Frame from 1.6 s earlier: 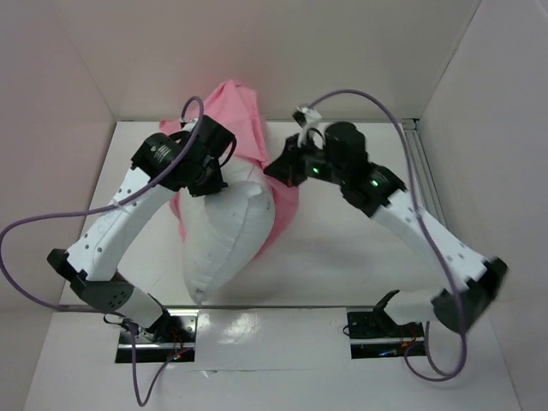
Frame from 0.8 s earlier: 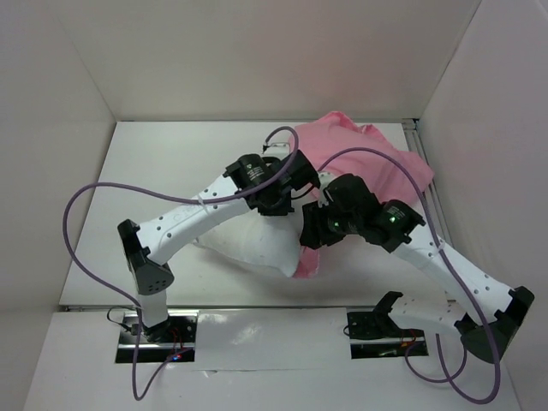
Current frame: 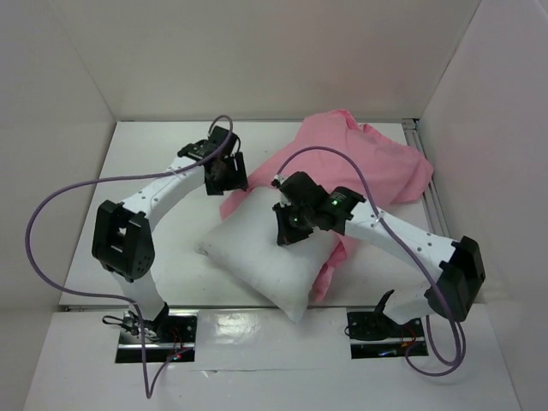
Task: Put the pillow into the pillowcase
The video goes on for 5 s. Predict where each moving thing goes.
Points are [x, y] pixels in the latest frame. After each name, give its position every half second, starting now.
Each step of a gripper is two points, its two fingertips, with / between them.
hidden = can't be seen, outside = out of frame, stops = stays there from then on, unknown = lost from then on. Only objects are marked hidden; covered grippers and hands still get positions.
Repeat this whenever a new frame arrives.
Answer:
white pillow: [272, 244] [294, 248] [315, 252] [329, 232] [343, 184] [321, 176] [303, 185] [284, 215] [281, 214] [280, 214] [272, 200]
pink pillowcase: [338, 182] [335, 180] [331, 178] [327, 177] [301, 174] [249, 164] [233, 167] [219, 179] [218, 184] [216, 182] [219, 175]
robot's left gripper: [224, 193]/[246, 189] [244, 231]/[271, 232] [233, 225]/[259, 227] [272, 218]/[272, 218] [283, 197]/[283, 197] [279, 200]/[279, 200] [268, 247]/[268, 247] [250, 192]/[256, 193] [256, 186]/[279, 194] [262, 182]/[263, 183] [278, 176]/[278, 176]
robot's right gripper: [280, 241]/[280, 241] [316, 194]/[338, 194] [281, 221]/[312, 218] [308, 219]/[308, 219] [315, 157]/[315, 157] [298, 146]/[298, 146] [282, 202]/[282, 202] [276, 193]/[302, 195] [327, 209]/[350, 224] [319, 215]/[333, 231] [307, 224]/[307, 224]

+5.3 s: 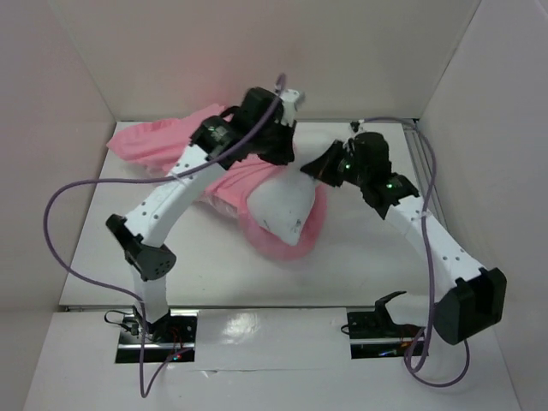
white pillow: [264, 184] [249, 203] [269, 210] [248, 236] [247, 237] [247, 231] [242, 242] stops
pink pillowcase: [224, 170] [208, 185] [210, 228] [199, 239] [199, 240] [196, 237] [188, 242] stops
robot's left gripper: [295, 159]/[295, 159] [301, 182]/[301, 182] [316, 192]/[316, 192] [287, 172]/[310, 177] [260, 179]/[278, 181] [275, 173]/[275, 173] [266, 157]/[280, 158] [265, 190]/[282, 194] [285, 176]/[285, 176] [261, 176]/[290, 182] [269, 190]/[269, 190]
robot's right gripper: [303, 170]/[303, 170] [290, 206]/[290, 206] [298, 185]/[298, 185] [291, 223]/[310, 230] [301, 216]/[325, 223] [298, 210]/[298, 210] [298, 231]/[298, 231] [299, 232]/[299, 232] [299, 228]/[299, 228] stops

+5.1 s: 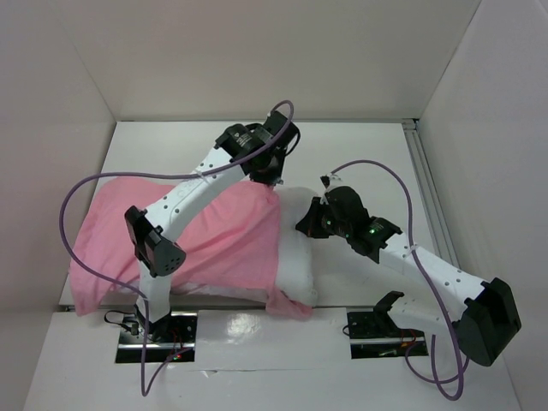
white pillow: [241, 241] [267, 202] [266, 201] [276, 187] [274, 183] [274, 182] [274, 182] [263, 178] [243, 172] [244, 148] [238, 186]
pink pillowcase: [186, 241] [220, 198] [249, 172] [241, 161] [241, 159] [241, 158] [241, 158] [233, 162] [216, 168] [224, 148] [210, 184]
robot's left gripper: [273, 183]/[273, 183] [317, 163]/[317, 163] [320, 186]/[320, 186] [297, 195]/[313, 197] [217, 228]/[243, 218] [244, 227]/[265, 217] [260, 219]/[260, 219] [268, 174]/[268, 174] [257, 242]/[257, 242] [275, 162]/[275, 162] [261, 256]/[261, 256]
robot's right gripper: [298, 226]/[298, 226] [294, 192]/[294, 192] [294, 213]/[294, 213] [307, 196]/[307, 196] [306, 192]/[327, 200] [308, 212]/[330, 219] [290, 234]/[311, 238] [277, 162]/[277, 162] [266, 221]/[266, 221] [272, 146]/[272, 146] [269, 231]/[269, 231]

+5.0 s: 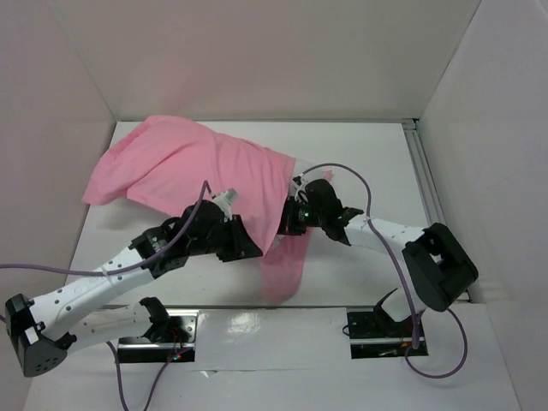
pink pillowcase: [210, 184] [208, 186] [208, 186] [208, 186] [202, 187] stops
robot's left gripper: [260, 254]/[263, 253] [265, 189]/[290, 189] [274, 173]/[297, 179] [283, 172]/[283, 172] [302, 157]/[302, 157] [239, 165]/[268, 171] [256, 172]/[256, 172] [254, 164]/[254, 164] [252, 166]/[259, 167] [249, 164]/[258, 165] [240, 159]/[248, 159]
robot's right gripper: [268, 230]/[269, 230] [309, 213]/[326, 216] [313, 199]/[329, 209] [301, 189]/[314, 201] [287, 180]/[287, 180] [287, 182]/[287, 182] [287, 184]/[287, 184] [285, 180]/[285, 180] [287, 183]/[287, 183] stops

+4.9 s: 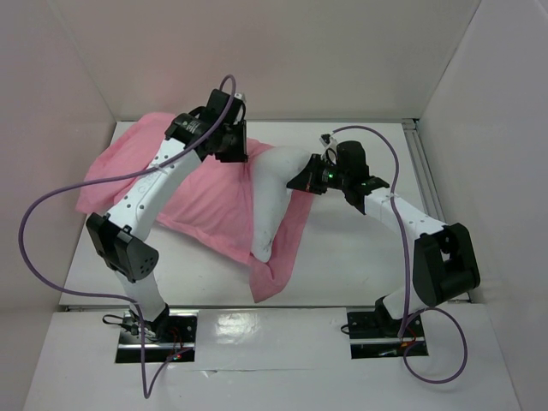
white pillow: [233, 190] [233, 190] [234, 191] [240, 198] [250, 210] [243, 212] [231, 206] [213, 201] [205, 200] [214, 193] [236, 179]
pink pillowcase: [200, 189] [200, 189] [201, 189] [205, 200] [204, 221] [207, 216] [209, 198] [198, 188] [193, 185] [198, 183] [216, 179]
robot's left gripper: [240, 159]/[247, 159] [243, 166]/[257, 166] [257, 165]/[257, 165] [294, 153]/[294, 153] [290, 174]/[290, 174] [303, 160]/[303, 160] [288, 171]/[288, 171] [257, 178]/[286, 187] [233, 207]/[258, 222] [233, 212]/[233, 212] [269, 169]/[269, 169]
robot's right gripper: [288, 185]/[288, 185] [288, 185]/[288, 185] [287, 186]/[287, 186] [278, 159]/[278, 159] [273, 191]/[273, 191] [296, 193]/[296, 193] [269, 216]/[269, 216] [268, 200]/[288, 208] [319, 201]/[339, 213] [322, 205]/[342, 217] [316, 189]/[332, 196]

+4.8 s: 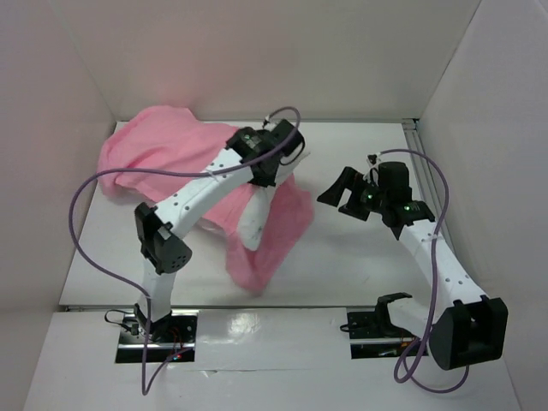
white pillow: [230, 182] [250, 173] [258, 170] [261, 171] [269, 174] [277, 176] [278, 177] [277, 179] [277, 185] [275, 193] [272, 204]
pink pillowcase: [208, 178] [232, 181] [238, 180] [241, 181] [259, 186] [278, 191] [279, 187] [273, 178] [269, 171] [258, 177] [246, 189]
robot's left gripper: [257, 182]/[257, 182] [280, 165]/[280, 165] [280, 161]/[280, 161] [279, 167]/[279, 167] [284, 173]/[284, 173] [279, 178]/[279, 178] [281, 181]/[281, 181] [273, 184]/[273, 184] [279, 202]/[279, 202] [296, 204]/[296, 204] [293, 211]/[298, 212]
robot's right gripper: [319, 198]/[339, 208] [300, 188]/[309, 191] [283, 190]/[303, 198] [289, 191]/[289, 191] [318, 192]/[318, 192] [322, 206]/[322, 206] [326, 217]/[326, 217] [333, 225]/[333, 225] [335, 187]/[335, 187] [331, 162]/[331, 162] [329, 179]/[329, 179]

